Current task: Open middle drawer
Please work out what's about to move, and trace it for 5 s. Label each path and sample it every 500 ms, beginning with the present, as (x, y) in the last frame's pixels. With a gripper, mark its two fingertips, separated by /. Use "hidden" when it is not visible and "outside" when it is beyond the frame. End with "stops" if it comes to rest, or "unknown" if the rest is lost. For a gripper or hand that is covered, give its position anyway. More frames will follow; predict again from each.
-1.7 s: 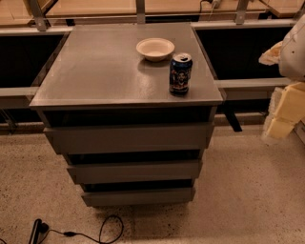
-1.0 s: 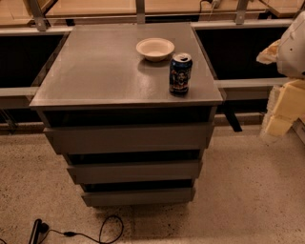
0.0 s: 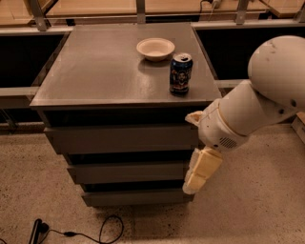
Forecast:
robot gripper: (187, 118)/(187, 191) (187, 126)/(185, 198) (187, 134)/(182, 206) (185, 141)/(178, 211) (182, 150)/(174, 213) (181, 159)/(169, 215) (176, 161)/(165, 214) (170, 161)/(160, 213) (166, 158)/(159, 210) (164, 156)/(160, 206) (162, 152)/(164, 201)

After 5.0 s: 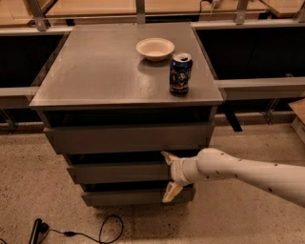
gray drawer: (134, 168) (134, 168) (134, 168) (134, 168) (134, 168) (134, 168) (134, 171) (134, 174) stops
robot gripper: (162, 152)/(164, 201) (161, 154)/(166, 202) (160, 157)/(167, 203) (161, 158)/(166, 199) (162, 159)/(165, 195) (163, 161)/(165, 193) (163, 165)/(166, 196) (165, 164)/(169, 203) (166, 159)/(171, 206) (164, 164)/(169, 204) (161, 173)/(165, 202)

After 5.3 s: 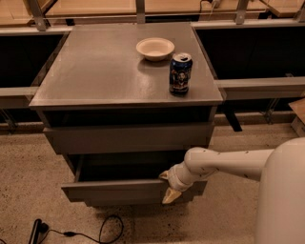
gray drawer: (134, 178) (134, 180) (134, 180) (134, 180) (134, 180) (134, 180) (134, 180) (134, 180) (134, 181) (134, 192) (134, 197)
robot gripper: (160, 176)/(164, 203) (156, 180)/(164, 215) (154, 182)/(165, 222) (154, 180)/(166, 224) (157, 176)/(168, 222) (160, 171)/(170, 219) (160, 169)/(171, 217) (162, 175)/(170, 217) (163, 180)/(168, 214) (164, 201)/(168, 222) (161, 204)/(167, 224)

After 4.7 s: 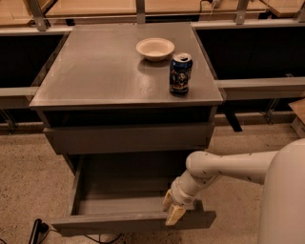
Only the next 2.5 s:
robot gripper: (164, 208)/(168, 224) (160, 202)/(166, 223) (157, 194)/(163, 213) (156, 189)/(161, 202) (156, 193)/(157, 196) (156, 194)/(158, 197)

